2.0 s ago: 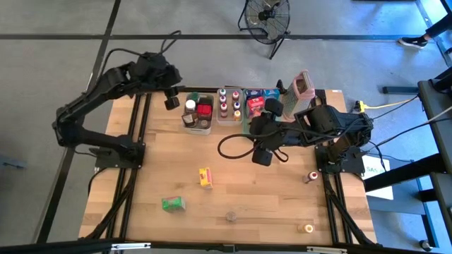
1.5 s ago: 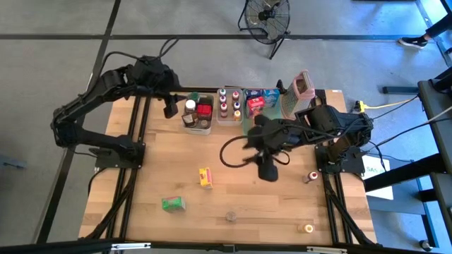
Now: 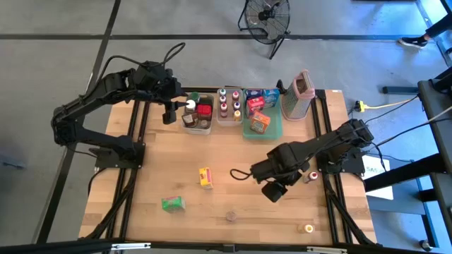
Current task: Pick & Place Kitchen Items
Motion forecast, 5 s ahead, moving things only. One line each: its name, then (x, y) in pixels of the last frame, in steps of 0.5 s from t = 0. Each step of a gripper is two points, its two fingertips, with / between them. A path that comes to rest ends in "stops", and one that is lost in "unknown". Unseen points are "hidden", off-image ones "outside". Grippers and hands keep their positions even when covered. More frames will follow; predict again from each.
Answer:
robot's right gripper: (284, 192)/(290, 185) (294, 199)/(300, 192) (318, 189)/(323, 185) (319, 177)/(327, 175) (318, 176)/(331, 173) (311, 175)/(324, 172) (307, 179)/(319, 176) (304, 180)/(316, 178) (305, 180)/(317, 178) (308, 180)/(315, 178) (294, 180)/(300, 178)

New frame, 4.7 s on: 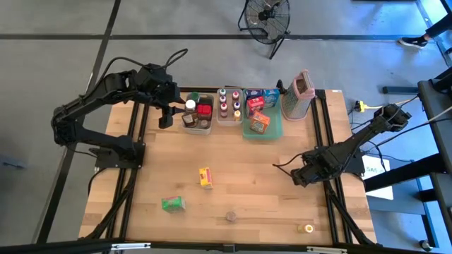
small pink bottle with white cap: hidden (270, 163) (250, 139) (230, 120) (225, 111) (226, 114) (226, 113) (226, 112) hidden hidden hidden
robot's left gripper: (185, 104)/(185, 111) (185, 104)/(185, 111) (179, 109)/(180, 116) stops
robot's right gripper: (307, 180)/(314, 178) (281, 172)/(286, 170) (253, 139)/(256, 134) (237, 126)/(241, 121) (235, 118)/(239, 112) (241, 123)/(244, 118) stops

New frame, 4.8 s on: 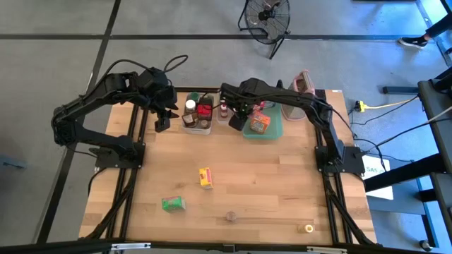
robot's right gripper: (242, 117)/(244, 112) (242, 120)/(244, 115) (242, 120)/(245, 115) (243, 122)/(246, 117) (243, 122)/(246, 117) (242, 124)/(245, 118) (241, 125)/(246, 117) (238, 121)/(242, 112) (233, 117)/(233, 107) (231, 118)/(231, 107) (232, 120)/(231, 111)

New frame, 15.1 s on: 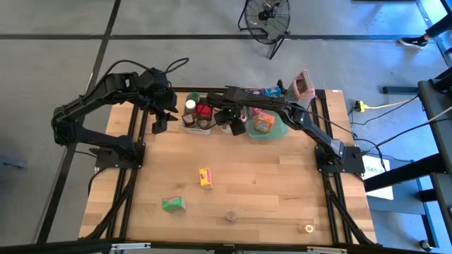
small pink bottle with white cap: (243, 120) (242, 120) (242, 119) (242, 119) (242, 120) (242, 122) (240, 123) (239, 122) (236, 121) (234, 122) (232, 123)
robot's right gripper: (236, 128)/(233, 120) (235, 127)/(232, 120) (234, 126)/(233, 122) (234, 125)/(233, 123) (234, 124)/(233, 123) (233, 124)/(233, 123) (232, 121)/(232, 121) (232, 120)/(232, 120) (230, 115)/(230, 115) (224, 115)/(224, 115) (216, 115)/(216, 115)

